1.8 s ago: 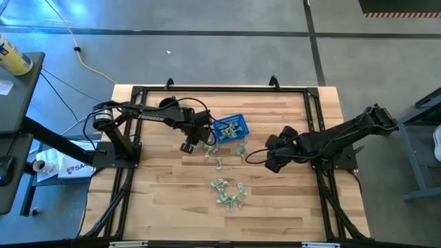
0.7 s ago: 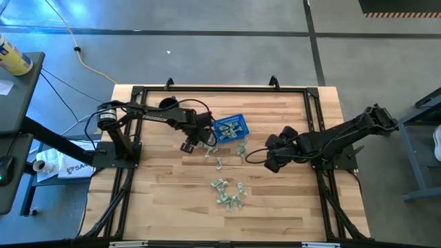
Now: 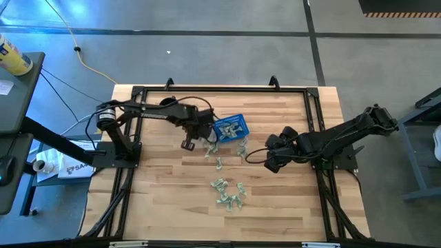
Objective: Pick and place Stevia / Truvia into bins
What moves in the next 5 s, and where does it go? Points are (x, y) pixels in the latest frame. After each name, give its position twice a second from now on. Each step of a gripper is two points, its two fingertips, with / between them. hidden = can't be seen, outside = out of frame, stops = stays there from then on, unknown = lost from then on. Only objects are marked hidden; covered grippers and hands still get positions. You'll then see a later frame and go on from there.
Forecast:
robot's left gripper: (198, 135)/(198, 136) (204, 129)/(204, 129) (199, 133)/(199, 136) (201, 138)/(201, 145) (198, 142)/(201, 149) (200, 142)/(204, 148) (192, 143)/(196, 149) (193, 134)/(195, 136) (193, 142)/(199, 146) (196, 141)/(201, 145) (197, 142)/(200, 145)

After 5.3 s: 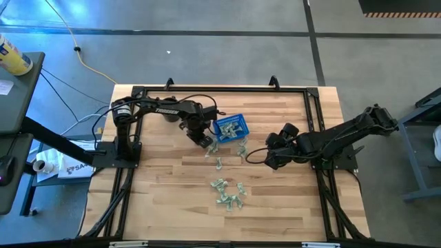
green sweetener packet: (208, 132) (217, 130) (231, 126) stops
robot's left gripper: (197, 144)/(198, 145) (216, 131)/(216, 131) (227, 127)/(230, 131) (193, 125)/(197, 132) (196, 135)/(199, 141) (189, 140)/(193, 146) (183, 146)/(187, 151) stops
robot's right gripper: (268, 147)/(274, 137) (272, 146)/(277, 135) (272, 148)/(278, 138) (269, 148)/(275, 138) (260, 163)/(263, 153) (246, 165)/(247, 154) (245, 164)/(245, 154) (248, 167)/(248, 159) (248, 168)/(245, 159) (250, 167)/(248, 160) (240, 153)/(240, 152)

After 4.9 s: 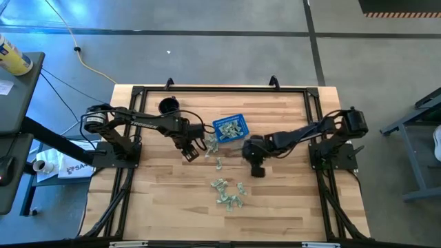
green sweetener packet: (241, 150) (241, 150) (241, 150) hidden hidden hidden hidden (236, 139) (233, 128) stops
green sweetener packet: hidden hidden (198, 134) (198, 134) (198, 134) (198, 134) (198, 134) (198, 134) (198, 134) (201, 134) (214, 132)
robot's left gripper: (185, 147)/(189, 152) (186, 145)/(190, 151) (187, 140)/(191, 146) (192, 138)/(195, 143) (192, 137)/(196, 142) (192, 137)/(196, 142) (193, 137)/(197, 142) (194, 137)/(198, 141) (193, 134)/(197, 139) (196, 132)/(199, 137) (197, 133)/(198, 134)
robot's right gripper: (247, 161)/(247, 161) (237, 125)/(238, 123) (242, 133)/(244, 123) (247, 160)/(245, 149) (244, 160)/(241, 152) (243, 155)/(241, 148) (245, 154)/(244, 153) (234, 133)/(235, 133) (235, 130)/(237, 125) (243, 138)/(248, 126) (244, 139)/(248, 128)

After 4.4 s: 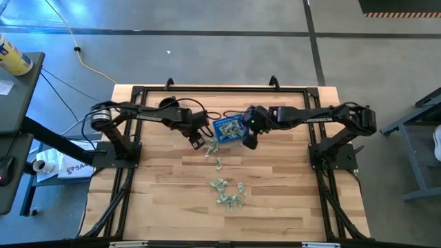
green sweetener packet: (198, 134) (211, 132) (225, 130) (235, 128) stops
green sweetener packet: (243, 143) (243, 143) (243, 143) (243, 143) (243, 143) hidden hidden hidden hidden (234, 127) (233, 125)
robot's left gripper: (193, 132)/(197, 137) (197, 132)/(199, 135) (220, 124)/(220, 124) (228, 125)/(231, 130) (209, 128)/(213, 136) (206, 135)/(210, 142) (206, 134)/(209, 140) (205, 133)/(209, 139) (202, 133)/(206, 139) (188, 126)/(193, 132) (197, 140)/(202, 144)
robot's right gripper: (243, 136)/(247, 125) (243, 141)/(248, 130) (259, 130)/(266, 118) (262, 139)/(267, 126) (249, 161)/(246, 149) (244, 158)/(240, 146) (245, 150)/(242, 139) (246, 147)/(245, 142) (238, 137)/(239, 137) (233, 130)/(235, 125) (253, 129)/(258, 118)

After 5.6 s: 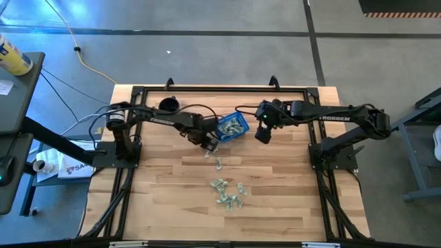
green sweetener packet: (241, 189) (241, 189) (241, 189) (241, 189) (241, 189) (241, 189) hidden hidden hidden (246, 143) (240, 113)
robot's left gripper: (200, 143)/(206, 146) (202, 138)/(202, 138) (225, 126)/(225, 126) (212, 133)/(219, 139) (189, 142)/(194, 149) (182, 144)/(185, 151) (182, 144)/(185, 151) (182, 143)/(185, 150) (183, 139)/(187, 147) (187, 131)/(190, 137) (193, 116)/(198, 120)
robot's right gripper: (258, 128)/(263, 118) (259, 129)/(264, 118) (268, 128)/(273, 117) (259, 147)/(260, 136) (247, 180)/(250, 170) (242, 192)/(248, 185) (239, 188)/(246, 181) (250, 184)/(254, 179) (255, 180)/(255, 179) (247, 142)/(247, 142) (243, 111)/(243, 111)

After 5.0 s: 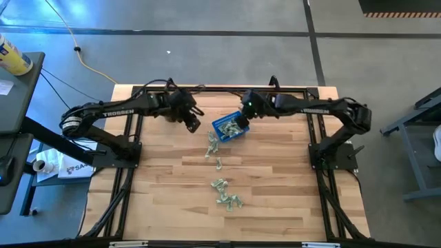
green sweetener packet: (240, 113) (231, 124) stops
green sweetener packet: (211, 137) (211, 137) (211, 137) (211, 137) (212, 136) (217, 131) (223, 125) (232, 125) stops
robot's left gripper: (193, 116)/(198, 120) (188, 112)/(193, 116) (205, 128)/(206, 135) (212, 132)/(210, 139) (212, 134)/(210, 140) (201, 137)/(201, 138) (227, 118)/(227, 118) (237, 122)/(237, 123) (234, 117)/(233, 122) (219, 122)/(220, 130) (206, 147)/(209, 154)
robot's right gripper: (243, 111)/(243, 111) (235, 126)/(237, 123) (250, 123)/(255, 112) (254, 123)/(260, 112) (254, 121)/(260, 110) (255, 119)/(261, 109) (256, 121)/(264, 110) (261, 127)/(268, 117) (261, 129)/(268, 119) (260, 134)/(267, 122) (252, 151)/(257, 139)

